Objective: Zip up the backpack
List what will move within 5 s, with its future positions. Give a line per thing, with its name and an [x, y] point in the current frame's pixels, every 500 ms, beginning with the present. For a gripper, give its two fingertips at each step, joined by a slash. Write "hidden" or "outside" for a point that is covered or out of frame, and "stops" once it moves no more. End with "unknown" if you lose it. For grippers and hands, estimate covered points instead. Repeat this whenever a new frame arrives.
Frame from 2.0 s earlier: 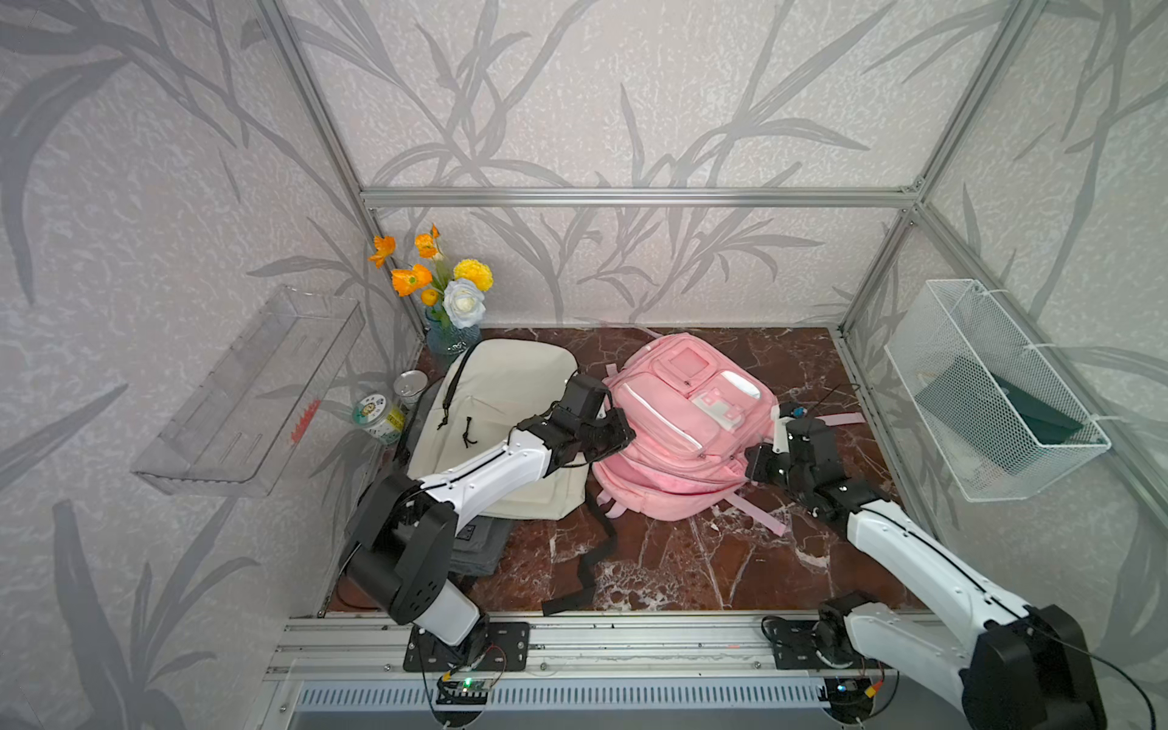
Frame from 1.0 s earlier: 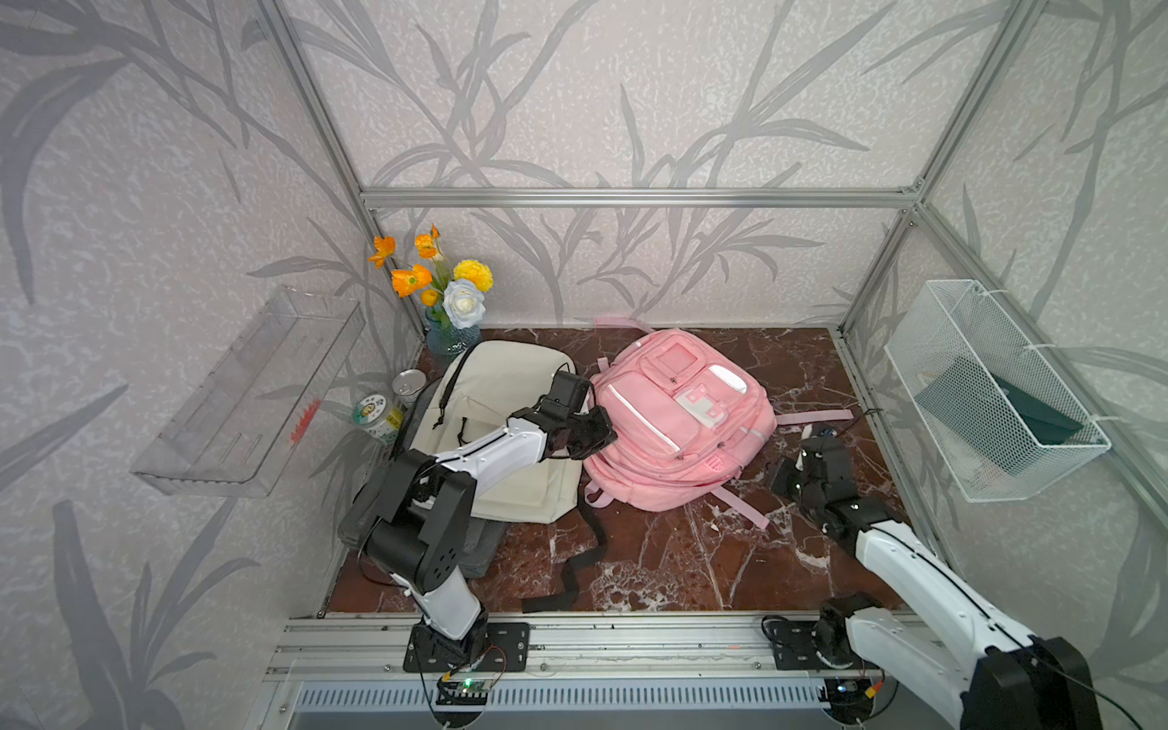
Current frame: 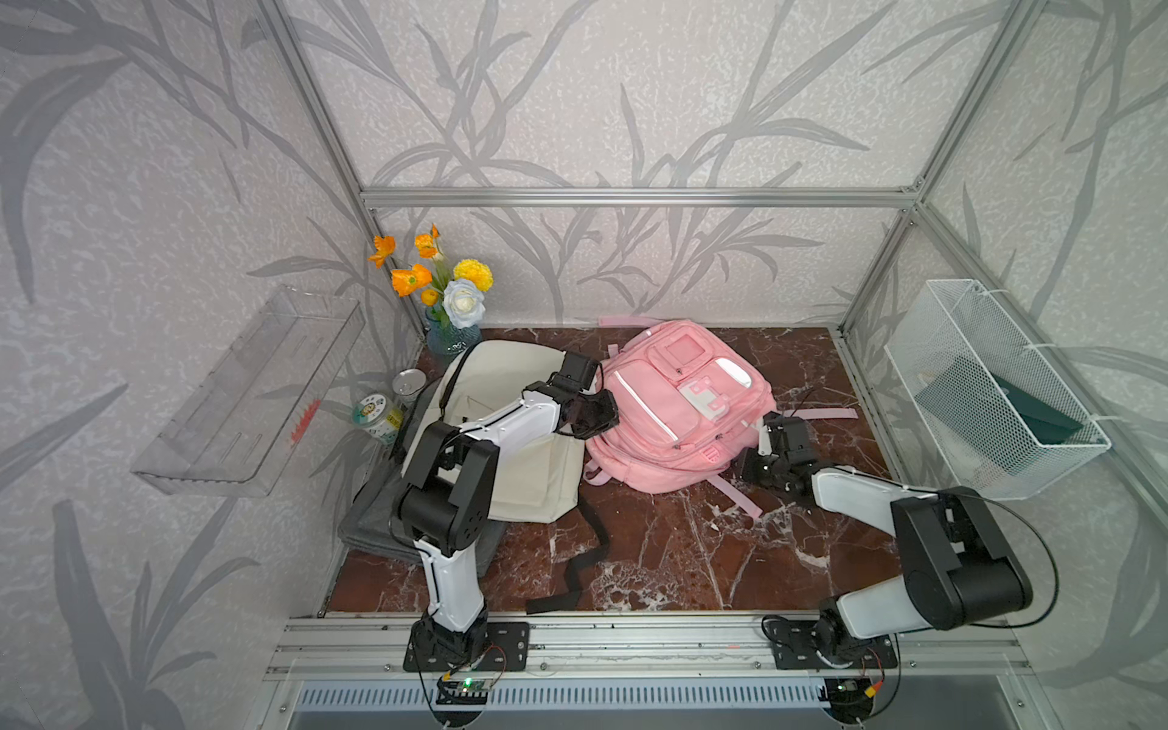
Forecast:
pink backpack: [679, 407] [677, 407] [676, 405] [677, 407] [687, 415] [691, 416] [699, 414] [690, 429] [685, 436] stops
left gripper: [617, 416]/[613, 425] [617, 416]/[613, 425] [617, 419]/[613, 428] [622, 426]/[618, 435] [651, 432]/[647, 442] [694, 403]/[687, 417] [695, 447]/[688, 458] [741, 482]/[734, 495] [745, 409]/[739, 421] [763, 411]/[758, 422] [759, 413]/[754, 423]
right gripper: [741, 462]/[739, 471] [734, 460]/[732, 469] [725, 456]/[723, 465] [723, 455]/[721, 464] [746, 443]/[746, 452] [756, 438]/[756, 447] [765, 427]/[765, 436] [765, 414]/[765, 423] [762, 423]/[762, 432] [760, 430]/[760, 440] [756, 434]/[756, 443]

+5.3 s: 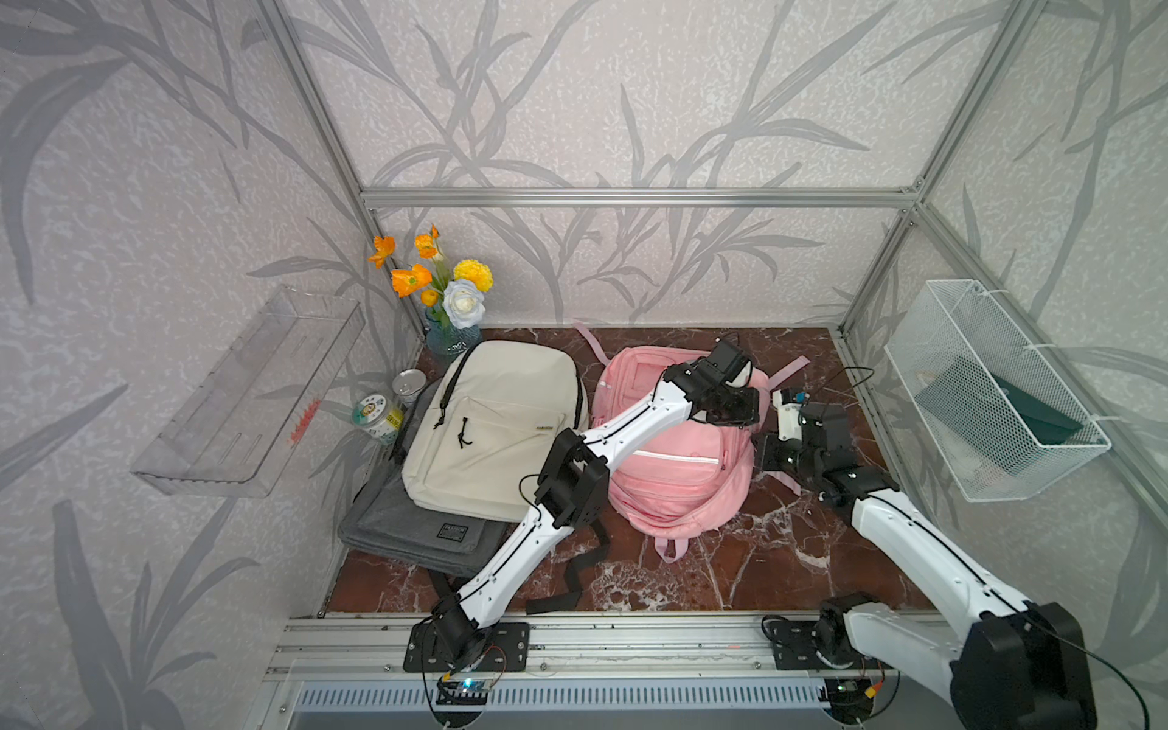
pink backpack: [679, 440] [679, 434] [675, 434] [704, 446] [698, 447] [693, 448] [691, 451] [690, 453] [691, 454] [697, 453] [707, 436]
left gripper: [757, 414]/[752, 423] [757, 401]/[752, 411] [748, 389]/[743, 398] [749, 367]/[743, 377] [737, 369]/[729, 380] [732, 385]/[724, 394] [751, 397]/[744, 404] [764, 407]/[759, 411] [769, 408]/[764, 412] [778, 404]/[773, 409] [762, 373]/[757, 380]
right gripper: [754, 436]/[754, 445] [756, 449]/[756, 456] [761, 449]/[761, 456] [794, 419]/[795, 428] [780, 413]/[781, 421] [770, 409]/[772, 416] [768, 410]/[770, 417] [767, 411]/[769, 419] [769, 412]/[771, 420] [778, 411]/[780, 418] [788, 409]/[790, 416]

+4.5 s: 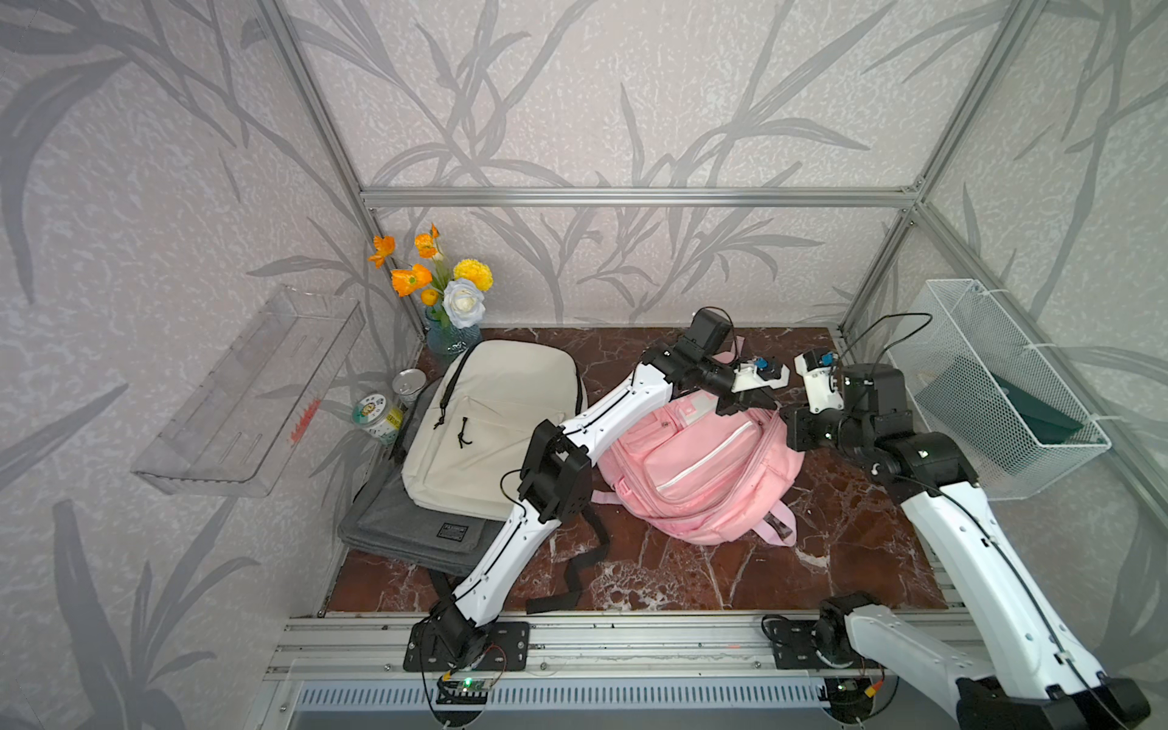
pink backpack: [697, 453] [708, 434] [714, 431] [737, 449] [739, 461] [736, 461] [734, 454] [716, 435] [701, 423] [696, 437] [694, 442]
left gripper: [779, 403]/[774, 409] [761, 370]/[756, 378] [754, 361]/[748, 369] [729, 351]/[721, 360] [741, 355]/[734, 361] [758, 369]/[751, 375] [747, 360]/[740, 367] [724, 339]/[716, 346] [706, 319]/[698, 326] [734, 345]/[726, 351] [747, 350]/[740, 355]
right gripper: [779, 411]/[781, 418] [788, 409]/[790, 416] [814, 398]/[814, 405] [794, 363]/[796, 370] [770, 353]/[771, 360] [771, 354]/[773, 361] [778, 352]/[780, 360] [783, 361]/[785, 368] [780, 366]/[782, 373] [763, 363]/[765, 370] [756, 361]/[757, 369]

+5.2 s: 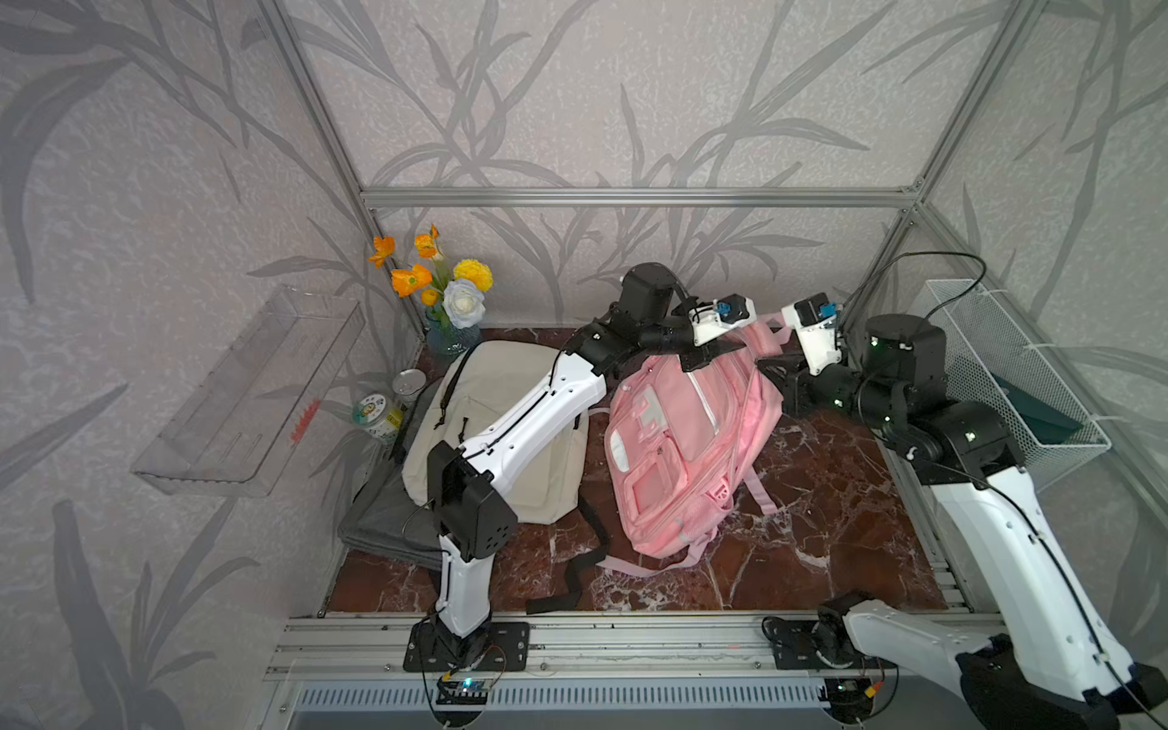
pink backpack: [694, 442] [686, 443] [695, 427] [692, 416] stops
left gripper: [746, 343]/[739, 349] [745, 343]/[737, 350] [737, 339]/[730, 347] [728, 327]/[721, 334] [724, 328]/[717, 335] [721, 330]/[713, 337] [720, 332]/[713, 339] stops

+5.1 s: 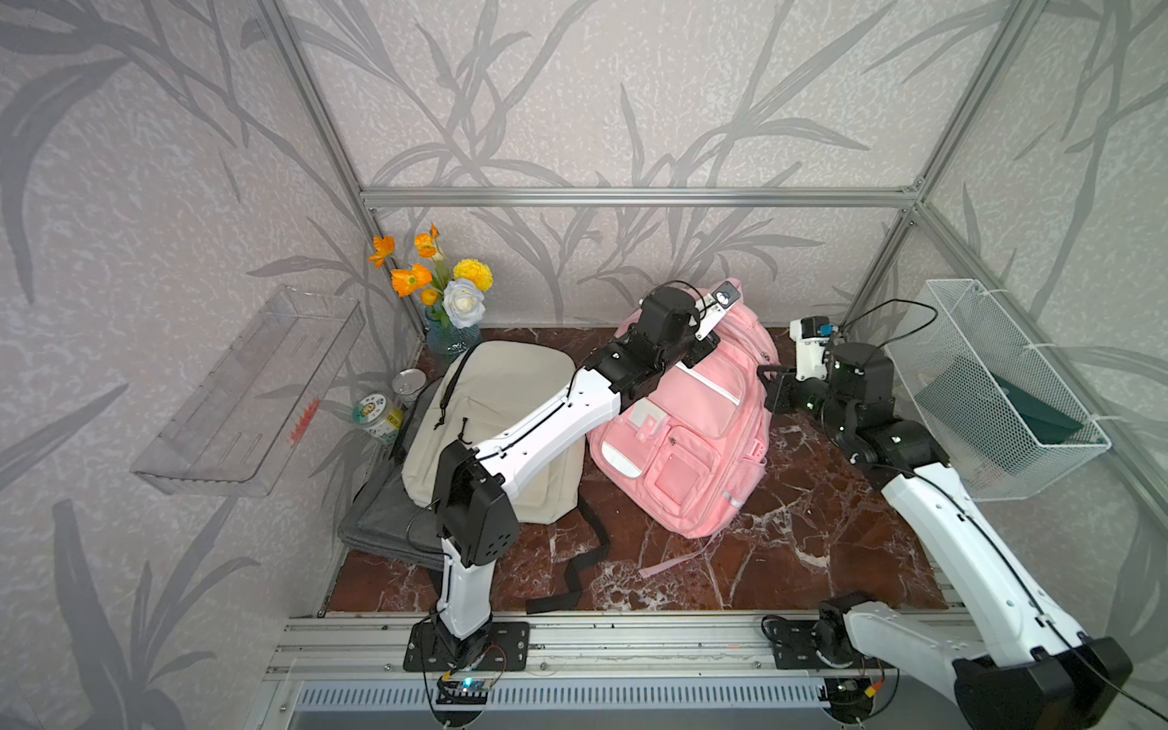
pink backpack: [686, 414] [681, 427] [682, 426] [683, 429] [683, 434] [683, 433] [683, 431] [683, 430] [683, 434] [682, 441] [681, 446]
left gripper: [723, 339]/[715, 347] [731, 335]/[724, 343] [726, 342]/[719, 349] [724, 350]/[716, 357] [723, 356]/[715, 364] [723, 358]/[715, 365] [722, 356]/[714, 363] [720, 353]/[713, 361] [719, 357]/[712, 364] stops
right gripper: [757, 367]/[757, 374] [745, 373]/[745, 380] [758, 383]/[758, 390] [757, 392]/[755, 400] [751, 398]/[745, 409] [754, 400]/[749, 409] [755, 406]/[752, 414] [757, 415]/[754, 422] [757, 420]/[755, 428] [753, 424]/[752, 431] [745, 426]/[745, 432]

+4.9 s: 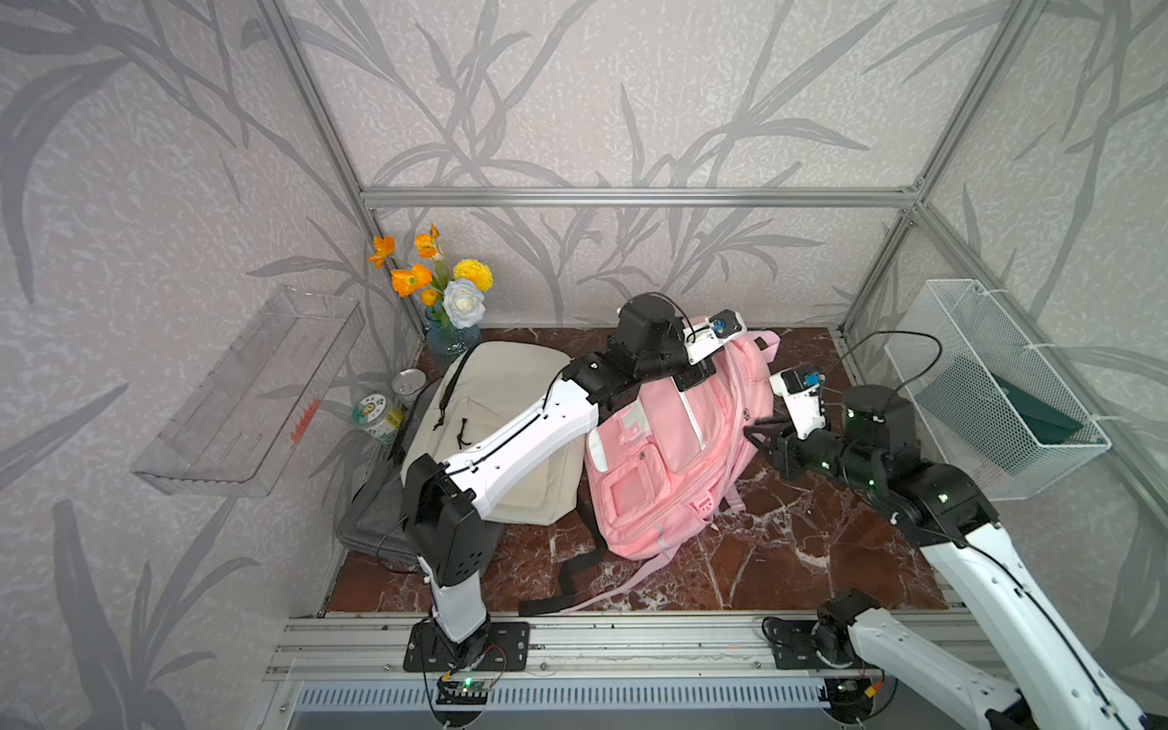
pink backpack: [681, 447] [681, 442] [679, 423] [681, 410] [688, 391] [689, 387] [691, 384] [698, 389] [704, 412] [693, 441] [692, 447]
left gripper: [719, 367]/[712, 374] [734, 361]/[726, 369] [730, 337]/[723, 345] [725, 320]/[718, 328] [726, 307]/[718, 314] [724, 303]/[717, 310] [723, 299]/[715, 307] [723, 302]/[716, 310] [718, 321]/[711, 328] [689, 343]/[680, 350] [670, 354]/[661, 361]
right gripper: [745, 427]/[745, 433] [746, 423]/[746, 431] [746, 437]/[746, 443] [740, 447]/[740, 454] [730, 454]/[730, 460] [724, 457]/[724, 464] [724, 457]/[724, 465] [753, 446]/[753, 453] [783, 443]/[783, 451] [773, 441]/[773, 448] [768, 427]/[768, 434]

